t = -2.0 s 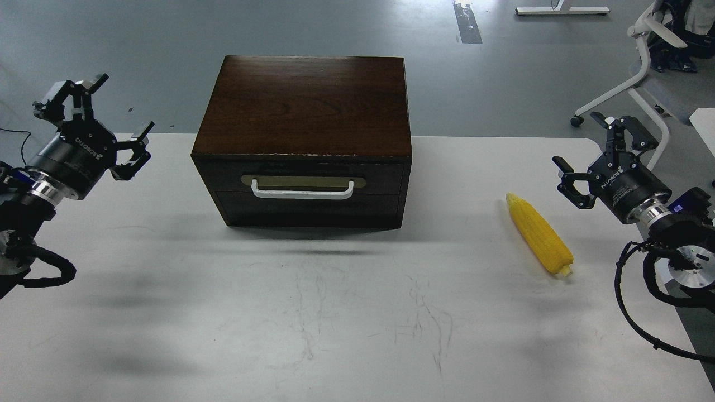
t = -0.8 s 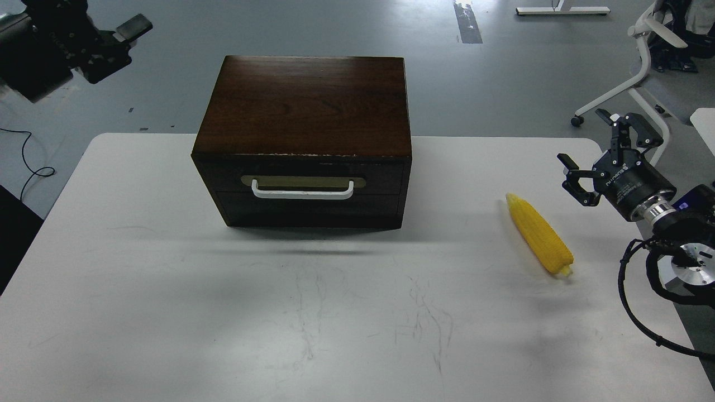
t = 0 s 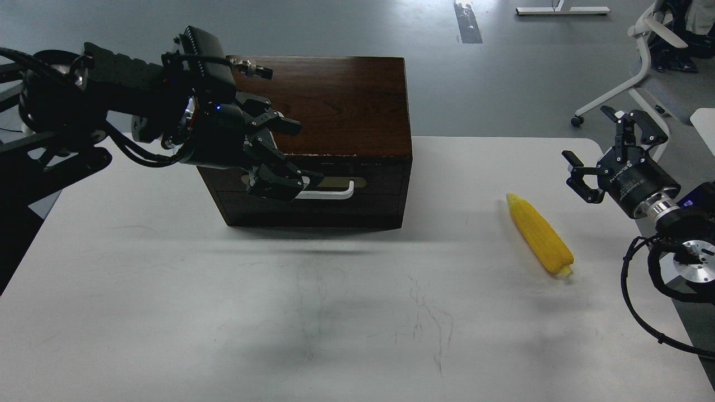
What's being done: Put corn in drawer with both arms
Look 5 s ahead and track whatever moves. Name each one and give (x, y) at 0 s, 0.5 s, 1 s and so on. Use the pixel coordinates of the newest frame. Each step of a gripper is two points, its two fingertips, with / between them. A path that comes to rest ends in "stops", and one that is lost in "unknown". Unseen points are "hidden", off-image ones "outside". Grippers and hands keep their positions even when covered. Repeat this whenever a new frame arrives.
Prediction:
wooden drawer with white handle: (303, 174) (303, 174) (303, 174) (303, 174) (303, 174) (303, 174) (303, 175) (303, 178) (302, 189) (299, 201) (297, 211)
robot's left gripper: (321, 180)/(300, 133) (322, 216)/(310, 166) (310, 237)/(301, 188) (314, 234)/(305, 185) (308, 231)/(298, 185) (306, 232)/(296, 185) (302, 240)/(292, 194) (313, 255)/(306, 207) (318, 275)/(314, 224) (301, 293)/(299, 241) (297, 316)/(298, 261)

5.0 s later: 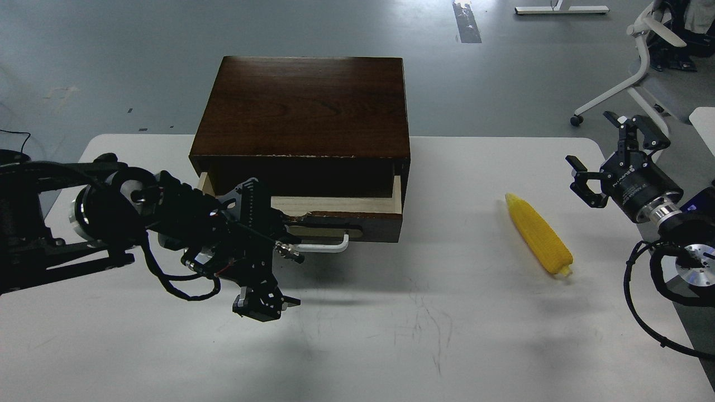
robot's left gripper: (297, 318)/(299, 262) (298, 326)/(300, 270) (302, 313)/(303, 258) (304, 304)/(304, 249) (309, 298)/(309, 242) (330, 262)/(324, 205) (311, 52)/(301, 83) (143, 18)/(172, 74) (145, 58)/(180, 106) (132, 50)/(170, 98) (125, 44)/(165, 92)
robot's right gripper: (607, 114)/(571, 155) (610, 115)/(573, 155) (608, 115)/(572, 155) (608, 115)/(572, 155) (608, 115)/(572, 155) (608, 116)/(572, 156) (609, 116)/(573, 156) (608, 121)/(573, 161) (586, 137)/(566, 178) (562, 172)/(584, 194) (550, 201)/(587, 197)

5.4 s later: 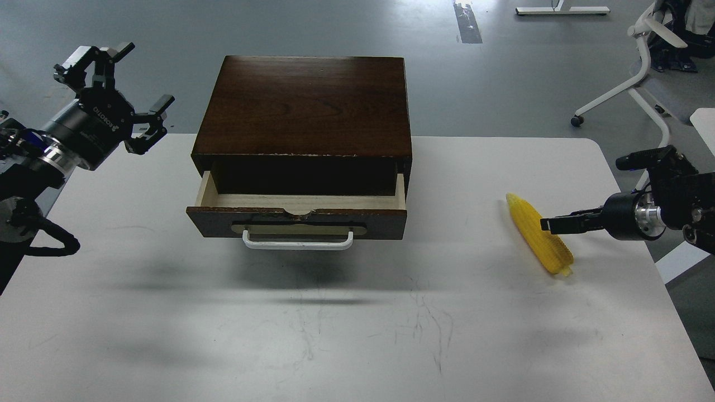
yellow corn cob: (541, 236) (541, 236) (527, 212) (470, 167) (393, 166) (315, 164) (314, 182) (316, 180) (319, 183) (322, 191) (326, 198)
robot's left gripper: (120, 41)/(162, 89) (118, 37)/(161, 86) (118, 36)/(161, 85) (113, 31)/(158, 80) (99, 25)/(145, 75) (79, 20)/(128, 71) stops
robot's right gripper: (543, 227)/(578, 219) (527, 238)/(550, 231) (539, 239)/(539, 239) (467, 103)/(467, 103) (335, 145)/(335, 145) (334, 172)/(334, 172) (349, 192)/(349, 192) (348, 195)/(350, 183) (348, 204)/(353, 178) (348, 209)/(354, 174) (341, 213)/(349, 175)

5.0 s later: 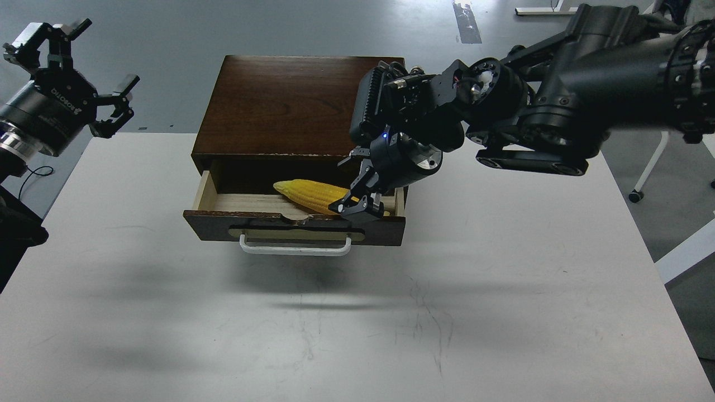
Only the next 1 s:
robot's right gripper: (340, 212)/(348, 175) (292, 100)/(326, 65) outside/(491, 13)

